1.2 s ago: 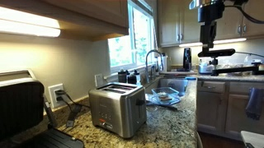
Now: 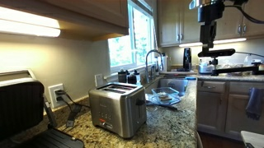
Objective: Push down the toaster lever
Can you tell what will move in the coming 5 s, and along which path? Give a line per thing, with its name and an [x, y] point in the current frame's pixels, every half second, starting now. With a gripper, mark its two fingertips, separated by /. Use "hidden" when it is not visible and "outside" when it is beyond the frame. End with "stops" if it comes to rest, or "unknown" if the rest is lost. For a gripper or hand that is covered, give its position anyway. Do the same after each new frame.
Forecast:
gripper: [210, 48]/[206, 53] [203, 57]/[199, 61] [185, 67]/[180, 73] [178, 72]/[172, 77] [177, 74]/[171, 79] [171, 78]/[164, 84] [165, 83]/[161, 86] [158, 85]/[152, 89] [156, 86]/[149, 90] [156, 85]/[147, 91] [150, 92]/[141, 98]

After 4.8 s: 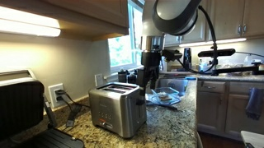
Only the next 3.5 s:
black toaster lever: [140, 102] [140, 102] [140, 102] [140, 106] [140, 114] stops
gripper: [152, 89]/[143, 96] [147, 96]/[140, 100] [143, 102]/[141, 103] [142, 106]/[142, 106] [143, 116]/[142, 116] [142, 115]/[142, 115] [138, 103]/[138, 103] [143, 88]/[140, 89]

